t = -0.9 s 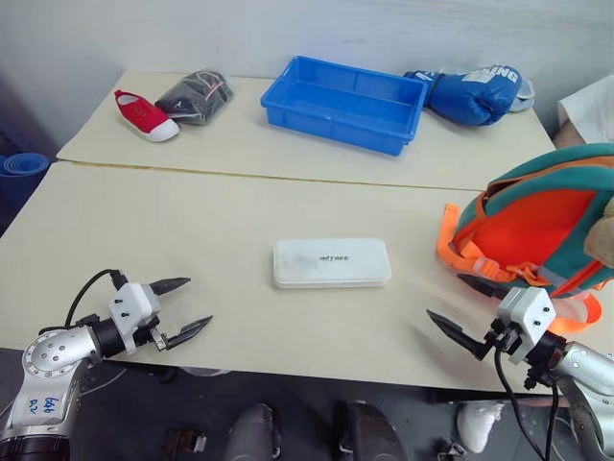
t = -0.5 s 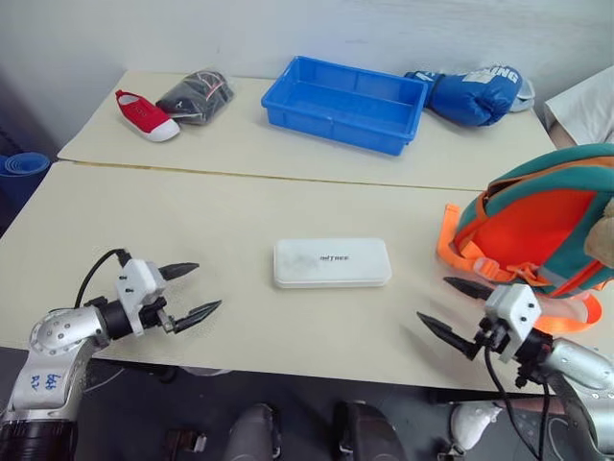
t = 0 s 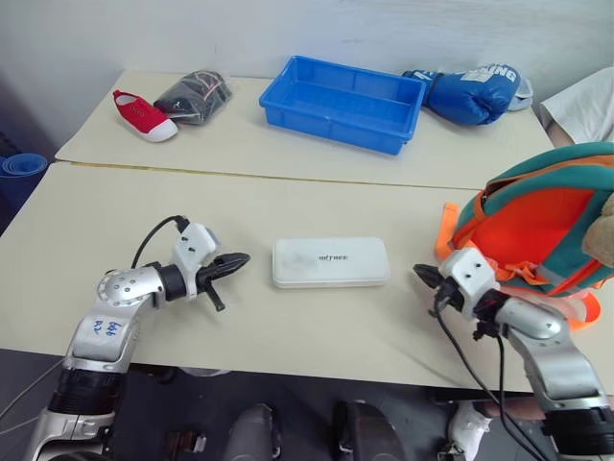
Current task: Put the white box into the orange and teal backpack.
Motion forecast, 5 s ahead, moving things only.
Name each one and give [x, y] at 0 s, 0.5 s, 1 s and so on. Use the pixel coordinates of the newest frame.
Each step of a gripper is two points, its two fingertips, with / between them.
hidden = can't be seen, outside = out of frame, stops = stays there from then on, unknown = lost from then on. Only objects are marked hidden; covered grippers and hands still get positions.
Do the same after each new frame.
white box: [332, 263] [326, 263] [319, 285] [319, 289] [318, 290] [317, 286] [316, 282] [321, 271] [326, 262] [283, 241] [237, 208]
orange and teal backpack: [545, 223] [545, 223] [545, 223] [545, 223] [545, 223] [545, 223] [545, 223] [546, 220] [547, 216] [518, 218] [467, 239]
plush hamster keychain: [604, 236] [604, 236] [604, 236] [604, 236] [604, 236] [604, 236] [604, 236] [599, 224] [592, 208] [489, 179] [413, 201]
left gripper: [249, 255]/[250, 258] [265, 259]/[266, 262] [257, 285]/[257, 289] [257, 281]/[255, 284] [267, 276]/[260, 282] [284, 277]/[277, 283] [301, 278]/[293, 284] [302, 271]/[297, 273] [301, 268]/[298, 265] [263, 248]/[260, 246] [219, 218]/[217, 218]
right gripper: [413, 269]/[414, 266] [381, 266]/[383, 262] [381, 303]/[382, 299] [389, 304]/[390, 300] [386, 302]/[387, 299] [382, 302]/[383, 299] [379, 302]/[380, 299] [435, 289]/[438, 284] [491, 270]/[495, 263] [423, 262]/[428, 258] [384, 302]/[390, 299]

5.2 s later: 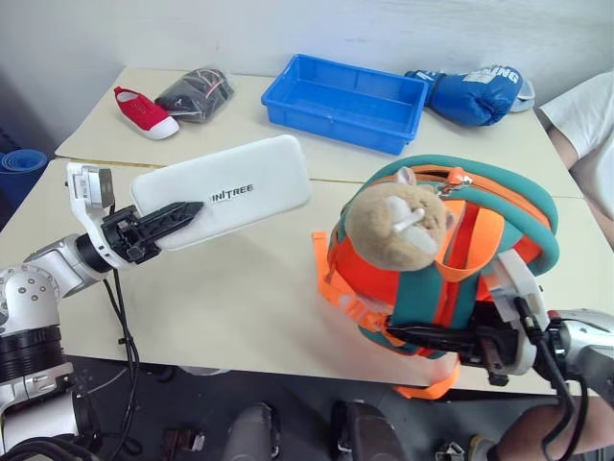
white box: [221, 192] [288, 209] [349, 229] hidden hidden hidden hidden hidden hidden hidden hidden
orange and teal backpack: [443, 252] [456, 251] [462, 252] [453, 249] [448, 246] [444, 238] [443, 237] [443, 243] [443, 250] stops
plush hamster keychain: [396, 225] [432, 244] [451, 263] [451, 271] [444, 267] [427, 245] [451, 249] [425, 244] [360, 227] [311, 228] [309, 253]
left gripper: [203, 204]/[201, 205] [266, 221]/[265, 218] [333, 241]/[335, 228] [375, 244]/[386, 209] [373, 253]/[385, 194] [381, 265]/[401, 188] [411, 262]/[425, 209] [394, 233]/[399, 209] [346, 201]/[348, 189] [302, 218]/[303, 210] [303, 256]/[304, 251]
right gripper: [386, 329]/[391, 327] [409, 320]/[415, 317] [416, 316]/[422, 312] [407, 313]/[413, 309] [399, 306]/[404, 302] [390, 298]/[396, 294] [389, 298]/[394, 295] [389, 303]/[395, 300] [390, 309]/[395, 306] stops

